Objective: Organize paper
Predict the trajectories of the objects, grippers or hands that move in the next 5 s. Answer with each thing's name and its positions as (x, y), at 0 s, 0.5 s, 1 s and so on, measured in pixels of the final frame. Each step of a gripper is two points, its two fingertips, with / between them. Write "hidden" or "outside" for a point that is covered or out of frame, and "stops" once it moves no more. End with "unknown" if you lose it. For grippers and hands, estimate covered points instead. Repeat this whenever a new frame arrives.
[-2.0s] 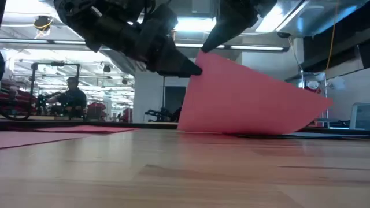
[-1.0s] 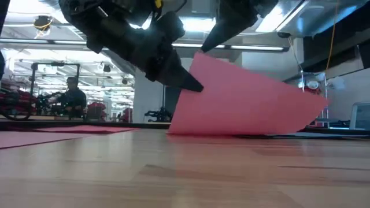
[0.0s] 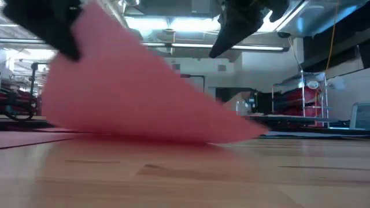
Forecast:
pink paper sheet: (128, 99) (76, 119) (23, 138) (20, 140) (23, 139) (25, 140) (26, 140) (26, 140) (26, 140) (27, 141) (30, 141)

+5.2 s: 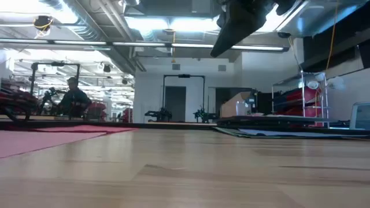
left gripper: outside outside (24, 74)/(28, 73) (53, 142)/(60, 140) (62, 140)/(68, 139) (71, 138)/(76, 137) (80, 136)/(84, 136) (96, 137)/(99, 137) (107, 138)/(110, 138) (100, 137)/(104, 137) (95, 137)/(98, 137)
right gripper: (214, 57)/(211, 55) (214, 64)/(210, 62) (214, 63)/(210, 60) (231, 58)/(226, 55) stops

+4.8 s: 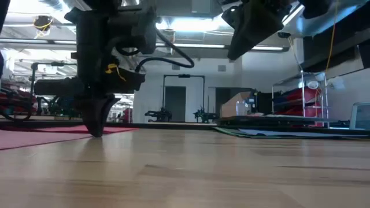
left gripper: (97, 137)/(100, 137) (92, 137)/(95, 136) (105, 122)/(108, 122) (176, 65)/(149, 69) (186, 41)/(151, 68) (184, 55)/(149, 76) (184, 66)/(148, 79) (183, 70)/(148, 80) (182, 72)/(147, 81) (181, 75)/(146, 82) (180, 78)/(146, 84)
right gripper: (232, 60)/(228, 57) (232, 60)/(228, 57) (253, 60)/(248, 57) (281, 82)/(277, 80) (278, 102)/(275, 101) (266, 121)/(264, 119) (261, 132)/(259, 130) (264, 133)/(262, 132) (271, 130)/(269, 128) (273, 131)/(271, 129) (275, 134)/(273, 132)

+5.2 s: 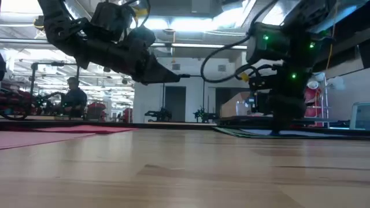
blue paper sheet: (286, 133) (292, 133) (298, 136) (303, 139) (303, 139) (307, 140) (313, 142) (318, 144) (319, 144) (327, 145) (336, 146)
right gripper: (275, 135)/(273, 133) (279, 125)/(276, 124) (288, 114)/(278, 103) (296, 101)/(279, 80) (311, 110)/(301, 99) (340, 134)/(337, 132) (357, 147)/(354, 144) outside (341, 133)/(338, 131) outside outside

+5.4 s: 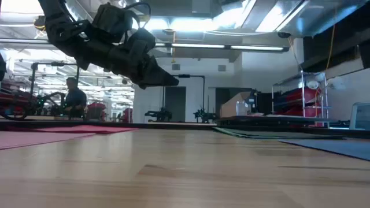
right gripper: outside outside outside (328, 111)/(326, 109) (253, 107)/(251, 106) (216, 120)/(214, 118) (221, 128)/(219, 127) (223, 131)/(220, 129) (219, 129)/(217, 127) (219, 131)/(216, 129) (229, 126)/(227, 124)

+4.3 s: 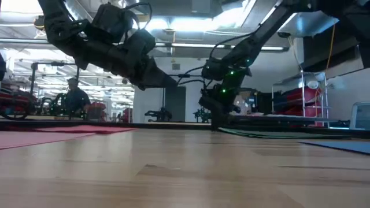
black paper sheet: (282, 134) (284, 132) (284, 133) (284, 133) (284, 133) (284, 133) (284, 133) (284, 133) (283, 133) (267, 128) (242, 122)
right gripper: (215, 131)/(213, 129) (224, 131)/(221, 129) (237, 119)/(235, 117) (251, 107)/(248, 105) (264, 94)/(262, 92) (266, 110)/(263, 107) (268, 125)/(265, 122) (269, 136)/(266, 133) (265, 134)/(263, 132) (249, 119)/(248, 118) (229, 102)/(227, 100)

